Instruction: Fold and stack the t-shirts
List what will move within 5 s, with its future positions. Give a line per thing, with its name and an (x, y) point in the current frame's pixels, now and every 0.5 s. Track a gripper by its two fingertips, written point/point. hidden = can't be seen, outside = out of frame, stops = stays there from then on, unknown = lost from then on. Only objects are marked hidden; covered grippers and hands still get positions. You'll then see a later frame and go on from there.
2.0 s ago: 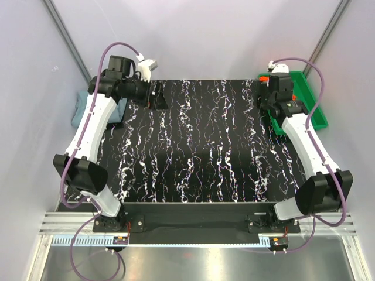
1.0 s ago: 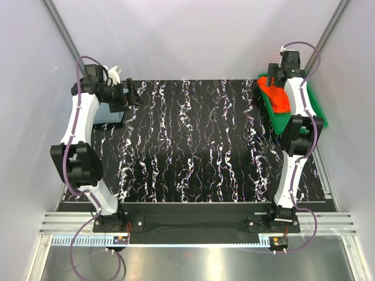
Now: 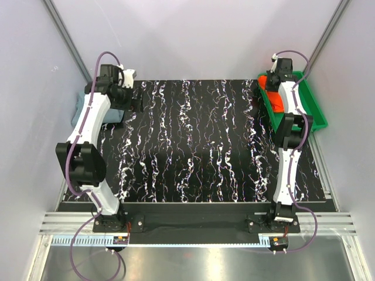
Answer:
orange t-shirt: (280, 95) (278, 90) (222, 101) (195, 128) (202, 132) (214, 131) stops
robot's left gripper: (125, 109)/(143, 111) (129, 107)/(147, 110) (133, 93)/(151, 95) (131, 90)/(149, 92) (131, 92)/(150, 94) (131, 99)/(149, 101) stops
robot's right gripper: (266, 89)/(266, 89) (268, 78)/(268, 78) (226, 79)/(226, 79) (200, 106)/(200, 106) (230, 107)/(239, 105) (204, 111)/(211, 106) (202, 137)/(206, 131) (202, 143)/(205, 136) (209, 133)/(209, 133) (208, 132)/(210, 128) (207, 134)/(207, 134)

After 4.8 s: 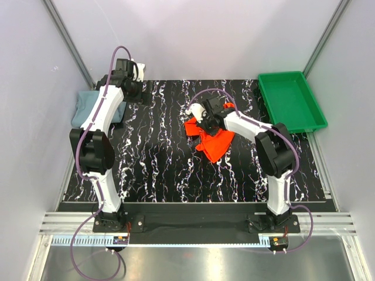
orange t-shirt: (214, 131) (213, 129) (195, 102) (193, 117) (208, 132) (210, 133) (210, 133) (210, 133) (211, 130) (213, 126) (215, 115)
robot's left gripper: (132, 101)/(150, 104) (133, 103)/(151, 106) (130, 103)/(148, 105) (127, 101)/(145, 102) (130, 101)/(148, 103) (131, 104)/(150, 106) (134, 104)/(152, 107) (133, 104)/(152, 107) (142, 109)/(158, 112) (167, 133)/(179, 137) (173, 138)/(184, 139)
robot's right gripper: (208, 133)/(208, 133) (203, 117)/(203, 117) (192, 62)/(192, 62) (214, 96)/(214, 96) (245, 120)/(245, 120) (231, 112)/(239, 108) (206, 127)/(210, 122) (208, 126)/(208, 126) (213, 107)/(213, 107) (219, 85)/(219, 85) (224, 58)/(224, 58)

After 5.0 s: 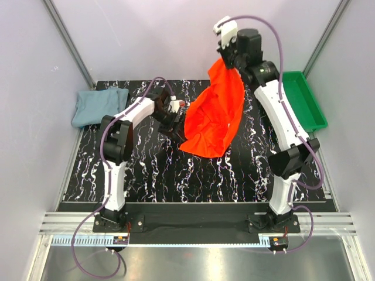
orange t-shirt: (216, 114) (212, 107) (210, 106) (200, 102) (184, 95) (180, 95) (186, 101) (190, 109) (192, 117) (194, 124) (195, 128)
robot's left gripper: (173, 138)/(184, 139) (158, 119)/(171, 121) (179, 119)/(190, 121) (193, 118)/(196, 118) (164, 100)/(164, 100) (152, 78)/(152, 78) (149, 105)/(149, 105) (158, 111)/(158, 111) (153, 113)/(165, 118) (161, 126)/(171, 130) (162, 123)/(171, 128)
robot's right gripper: (224, 54)/(224, 54) (202, 39)/(202, 39) (198, 43)/(198, 43) (205, 39)/(205, 39) (220, 35)/(220, 35) (227, 48)/(227, 48) (238, 52)/(238, 52) (226, 64)/(226, 64) (224, 89)/(224, 89) stops

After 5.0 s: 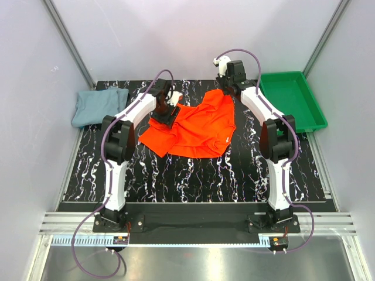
orange t-shirt: (195, 128) (195, 128) (195, 128) (195, 128) (195, 128) (195, 128) (195, 128) (195, 128) (202, 120) (218, 108) (208, 110)
robot's left gripper: (162, 123)/(171, 128) (167, 125)/(175, 129) (168, 128)/(175, 132) (168, 130)/(173, 132) (167, 124)/(169, 126) (165, 126)/(171, 129) (167, 131)/(172, 133) (169, 130)/(169, 130) (152, 95)/(152, 95) (143, 86)/(143, 86) (115, 82)/(115, 82)
robot's right gripper: (224, 88)/(224, 88) (224, 88)/(224, 88) (224, 89)/(224, 89) (225, 89)/(225, 89) (225, 89)/(225, 89) (226, 89)/(226, 89) (226, 89)/(226, 89) (226, 89)/(226, 89) (248, 72)/(248, 72) (273, 55)/(273, 55) (308, 80)/(308, 80)

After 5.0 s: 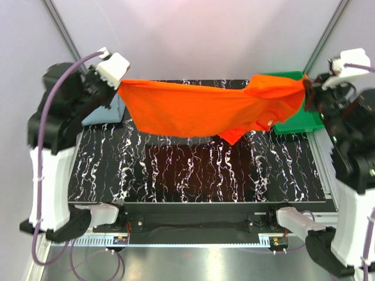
orange t-shirt: (207, 109) (223, 134) (205, 166) (202, 149) (202, 132) (202, 136) (202, 141) stops
robot's left gripper: (117, 81)/(117, 81) (101, 84)/(101, 84) (137, 115)/(137, 115) (143, 107)/(143, 107) (142, 100)/(142, 100) (140, 99)/(140, 99) (141, 114)/(141, 114) (141, 117)/(141, 117) (141, 121)/(141, 121) (143, 125)/(143, 125) (143, 127)/(143, 128)
robot's right gripper: (306, 78)/(306, 78) (355, 76)/(355, 76) (272, 88)/(272, 88) (252, 91)/(252, 91) (249, 83)/(249, 83) (253, 90)/(253, 90) (252, 100)/(252, 100) (253, 104)/(253, 104) (251, 111)/(251, 111) (249, 116)/(249, 116) (248, 118)/(248, 118)

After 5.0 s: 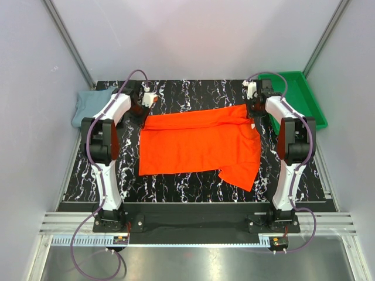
robot's left gripper: (143, 127)/(143, 128) (139, 117)/(144, 119) (150, 121)/(154, 123) (157, 126)/(161, 128) (158, 124)/(162, 125) (157, 123)/(165, 126) (156, 133)/(168, 135) (168, 124)/(175, 130) (138, 155)/(147, 169) (139, 154)/(146, 167) (141, 146)/(148, 159)
robot's right gripper: (248, 118)/(248, 118) (246, 111)/(252, 110) (232, 111)/(236, 110) (223, 116)/(227, 115) (225, 128)/(229, 127) (224, 130)/(227, 128) (237, 141)/(241, 135) (238, 150)/(243, 142) (243, 168)/(244, 159) (238, 179)/(238, 174) (245, 198)/(244, 193)

